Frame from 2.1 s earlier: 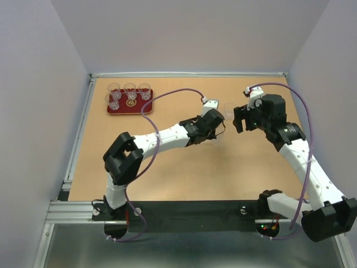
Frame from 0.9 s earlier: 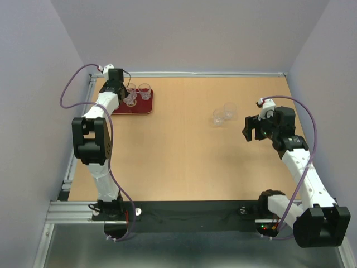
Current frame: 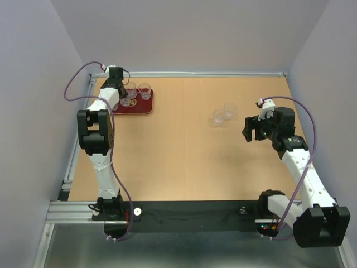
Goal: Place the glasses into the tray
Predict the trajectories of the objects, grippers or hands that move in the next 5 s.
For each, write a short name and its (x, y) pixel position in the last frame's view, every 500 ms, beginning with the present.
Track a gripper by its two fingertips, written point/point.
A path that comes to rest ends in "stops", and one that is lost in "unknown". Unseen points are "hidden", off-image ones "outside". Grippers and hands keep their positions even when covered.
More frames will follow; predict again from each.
clear glass: (219, 117) (219, 117) (219, 117) (219, 117) (219, 117) (219, 117) (218, 117) (204, 112) (160, 97) (144, 96) (140, 97)
robot's left gripper: (118, 97)/(119, 96) (114, 94)/(120, 92) (116, 79)/(127, 75) (185, 106)/(193, 104) (208, 105)/(217, 103) (211, 107)/(217, 107) (211, 112)/(215, 112) (209, 111)/(209, 111) (154, 91)/(154, 91) (137, 96)/(137, 96) (134, 95)/(134, 95)

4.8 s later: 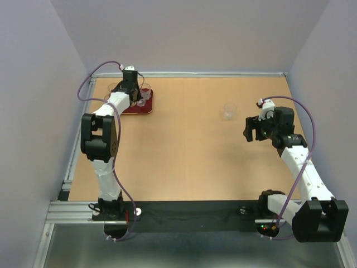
clear glass: (229, 111) (229, 111) (229, 111) (229, 111) (229, 111) (229, 111) (229, 111) (230, 112) (203, 117) (185, 120) (179, 122)
robot's left gripper: (135, 97)/(135, 97) (132, 93)/(132, 93) (130, 95)/(134, 95) (129, 94)/(134, 92) (122, 83)/(136, 80) (116, 110)/(134, 108) (119, 110)/(137, 110) (121, 110)/(138, 110) (147, 117)/(159, 114) (169, 124)/(178, 121) (169, 125)/(178, 122)
robot's right gripper: (244, 133)/(259, 128) (244, 132)/(259, 128) (244, 132)/(259, 128) (244, 132)/(259, 128) (239, 134)/(253, 130) (234, 109)/(247, 108) (235, 106)/(244, 107) (237, 111)/(237, 111) (211, 111)/(211, 111) (185, 116)/(185, 116) (184, 117)/(184, 117)

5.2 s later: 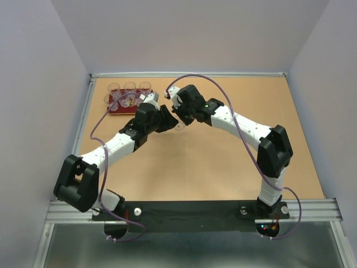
clear glass: (178, 122) (177, 123) (175, 122) (149, 112) (145, 102) stops
robot's left gripper: (171, 123)/(178, 121) (172, 122)/(172, 122) (167, 120)/(167, 120) (142, 112)/(142, 112) (138, 100)/(138, 100) (138, 102)/(138, 102) (136, 103)/(141, 102) (127, 92)/(142, 88) (104, 106)/(124, 101) (102, 113)/(122, 108) (102, 113)/(122, 108)
robot's right gripper: (183, 117)/(184, 117) (179, 123)/(185, 115) (196, 118)/(206, 105) (232, 130)/(246, 123) (235, 129)/(248, 122) (235, 129)/(249, 122) (236, 128)/(250, 122) (240, 126)/(256, 120) (265, 111)/(286, 115) (271, 114)/(293, 119) (271, 116)/(293, 121)

